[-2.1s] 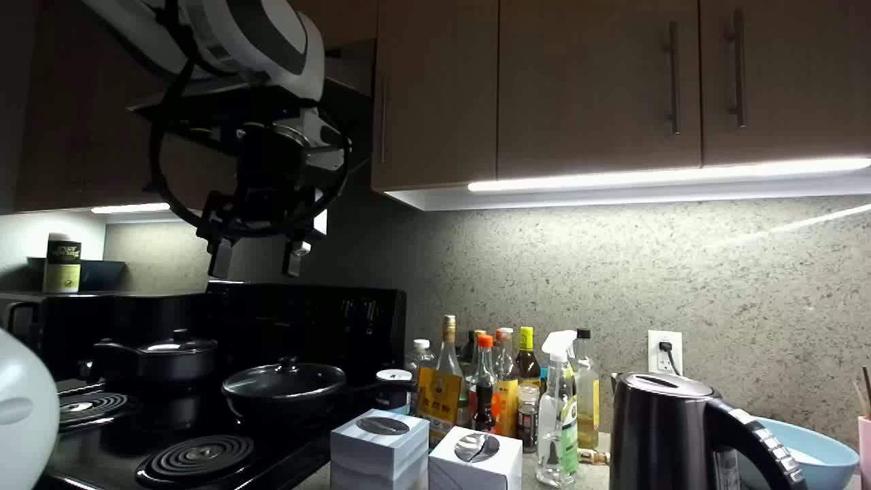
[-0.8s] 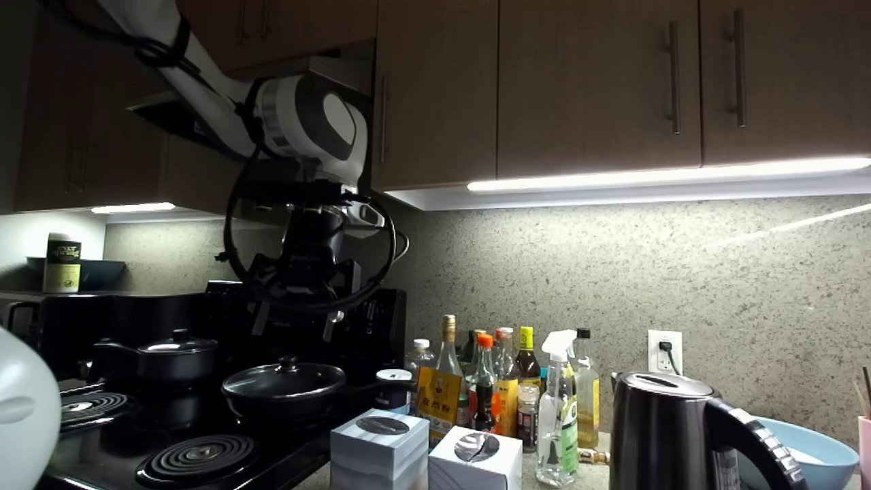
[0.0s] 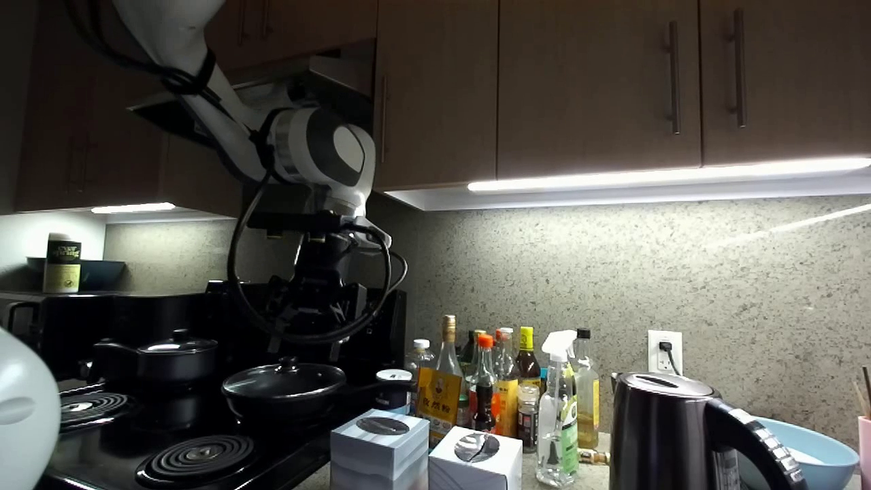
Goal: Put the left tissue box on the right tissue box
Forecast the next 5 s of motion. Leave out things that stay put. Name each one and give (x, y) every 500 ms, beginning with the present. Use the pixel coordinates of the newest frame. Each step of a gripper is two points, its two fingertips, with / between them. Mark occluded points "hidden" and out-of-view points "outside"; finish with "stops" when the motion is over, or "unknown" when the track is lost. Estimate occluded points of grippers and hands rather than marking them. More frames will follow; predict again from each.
blue patterned tissue box: (380, 460) (380, 460) (380, 460) (380, 460) (380, 460) (381, 461) (382, 461) (384, 453) (386, 442) (387, 431) (389, 398)
black robot gripper: (274, 351)/(335, 359) (299, 370)/(348, 382) (314, 377)/(363, 388) (335, 391)/(380, 400) (352, 403)/(395, 411) (369, 414)/(411, 420) (385, 425)/(426, 430) (394, 417)/(427, 423) (400, 402)/(424, 409) (406, 388)/(420, 395) (406, 355)/(418, 361)

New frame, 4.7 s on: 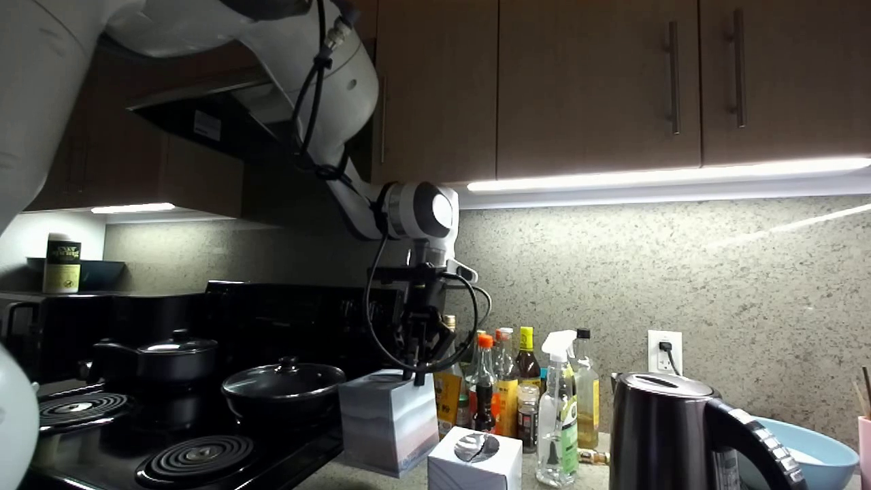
blue patterned tissue box: (388, 422) (390, 387) (407, 375) (426, 365) (457, 374) (465, 382) (472, 391) (475, 399) (474, 399) (475, 403) (476, 407)
black robot gripper: (407, 380)/(419, 387) (407, 344)/(419, 350) (422, 333)/(435, 339) (441, 324)/(454, 328) (473, 329)/(486, 334) (485, 335)/(500, 341) (496, 343)/(512, 349) (499, 352)/(517, 358) (498, 353)/(516, 360) (500, 355)/(518, 362) (504, 361)/(521, 369)

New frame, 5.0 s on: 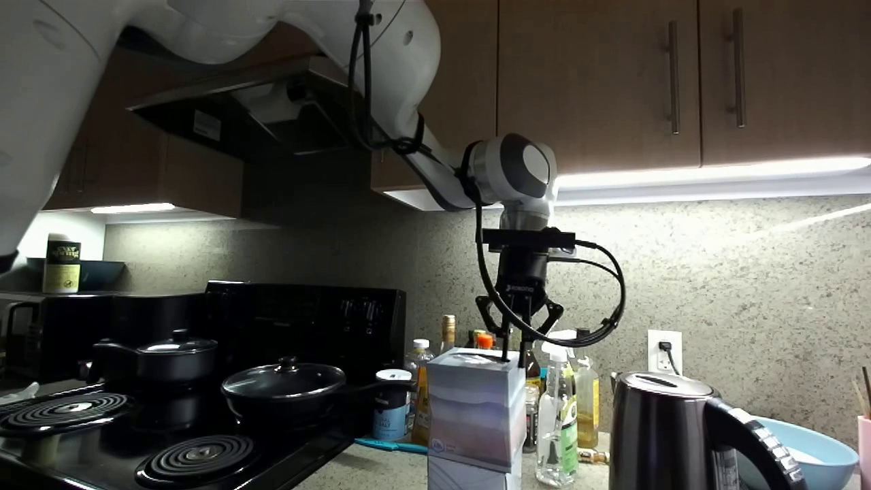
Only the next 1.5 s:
black robot gripper: (504, 361)/(521, 369) (501, 362)/(534, 371) (493, 357)/(554, 365) (490, 348)/(554, 356)

